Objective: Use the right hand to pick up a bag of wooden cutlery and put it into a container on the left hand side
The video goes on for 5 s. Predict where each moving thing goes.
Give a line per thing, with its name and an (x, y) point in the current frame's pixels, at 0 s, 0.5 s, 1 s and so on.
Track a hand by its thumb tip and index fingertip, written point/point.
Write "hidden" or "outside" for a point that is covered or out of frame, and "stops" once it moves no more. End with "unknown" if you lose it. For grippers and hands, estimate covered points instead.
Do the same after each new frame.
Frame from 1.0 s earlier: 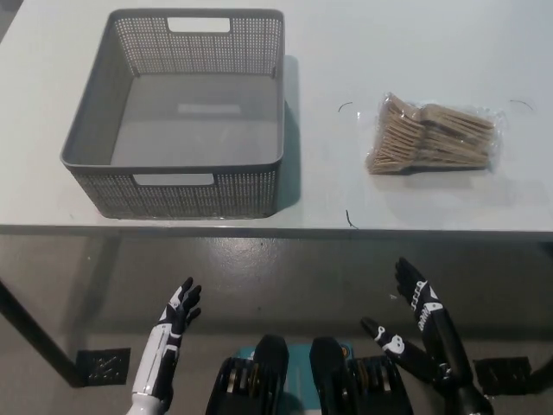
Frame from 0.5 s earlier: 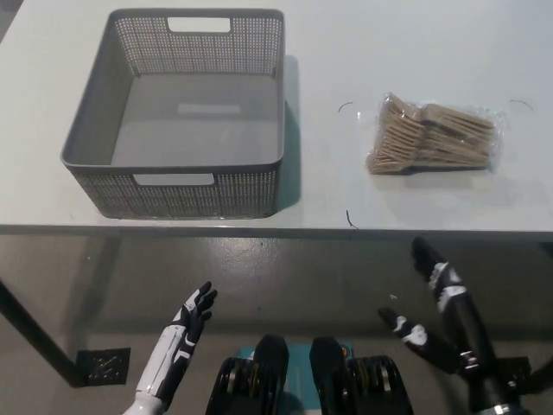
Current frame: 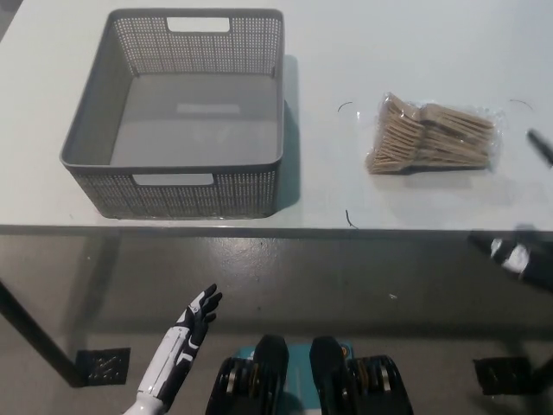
bag of wooden cutlery: (432, 137) (432, 137) (432, 137) (432, 137) (432, 137) (430, 138) (427, 142) (417, 131) (400, 106) (390, 82) (361, 36)
left robot hand: (189, 308)/(215, 284) (191, 311)/(216, 288) (190, 317)/(217, 295) (194, 320)/(220, 298) (197, 322)/(225, 301) (203, 324)/(230, 303) (208, 313)/(237, 293) (213, 304)/(242, 285) (215, 304)/(245, 285) (215, 309)/(245, 290) (216, 316)/(245, 297)
right robot hand: (470, 237)/(530, 132) (500, 77)/(548, 0) (470, 64)/(497, 0) (456, 120)/(454, 69) (436, 138)/(430, 95) (440, 155)/(441, 108) (443, 166)/(447, 121) (433, 157)/(443, 113) (418, 120)/(435, 89) (414, 88)/(437, 77) (399, 49)/(425, 48)

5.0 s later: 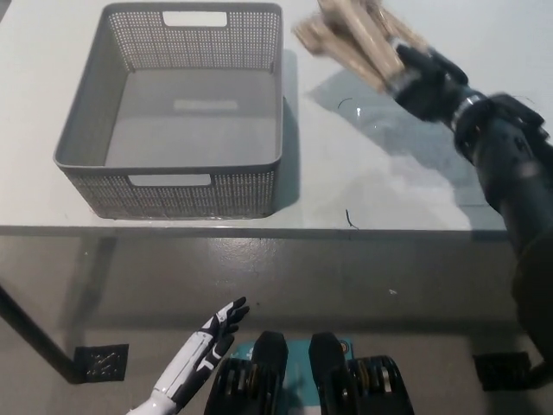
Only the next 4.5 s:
bag of wooden cutlery: (361, 36) hidden (105, 19) (140, 50) (176, 85) (207, 127) (218, 131) stops
left robot hand: (216, 316)/(245, 297) (219, 345)/(249, 327) (225, 346)/(255, 329) (229, 342)/(259, 325) (235, 332)/(265, 315) (238, 326)/(269, 310) (241, 327)/(273, 311) (242, 329)/(274, 315) (237, 340)/(269, 325) (232, 346)/(263, 330)
right robot hand: (399, 49)/(425, 48) (257, 0)/(285, 0) (156, 7)/(188, 0) (174, 47)/(207, 35) (198, 81)/(220, 55) (194, 112)/(211, 66) (206, 103)/(232, 46) outside (363, 91)/(403, 63) (409, 227)/(450, 158)

